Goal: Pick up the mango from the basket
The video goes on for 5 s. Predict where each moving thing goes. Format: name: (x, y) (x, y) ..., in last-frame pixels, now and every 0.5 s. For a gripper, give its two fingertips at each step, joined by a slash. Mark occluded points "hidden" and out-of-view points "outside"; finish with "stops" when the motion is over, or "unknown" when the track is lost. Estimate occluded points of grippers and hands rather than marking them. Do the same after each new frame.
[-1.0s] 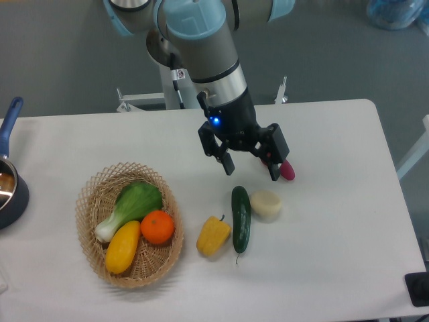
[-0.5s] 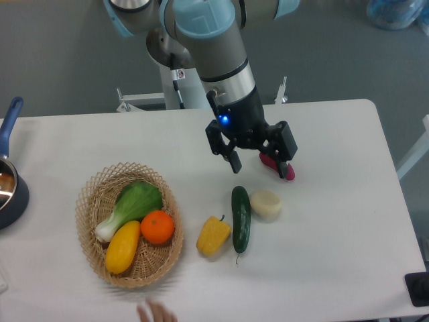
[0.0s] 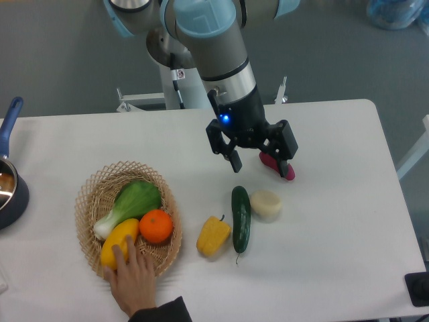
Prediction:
gripper: (284, 173)/(240, 169) (277, 168)/(236, 163) (267, 171)/(223, 169) (213, 192)/(171, 186) (168, 227)/(127, 223) (131, 246)/(93, 238) (131, 250)/(94, 241) (133, 252)/(96, 242) (134, 252)/(98, 243) (135, 252)/(101, 243) (131, 252)/(113, 248)

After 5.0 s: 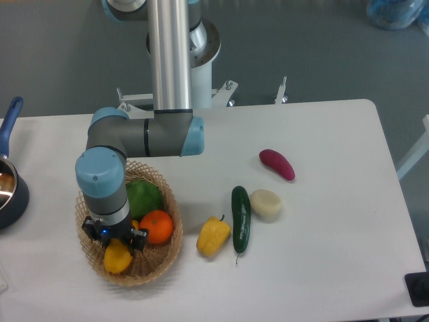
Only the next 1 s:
yellow mango: (121, 247) (121, 246) (154, 253)
gripper: (131, 252)/(113, 248) (128, 250)/(113, 247) (158, 250)/(140, 248)

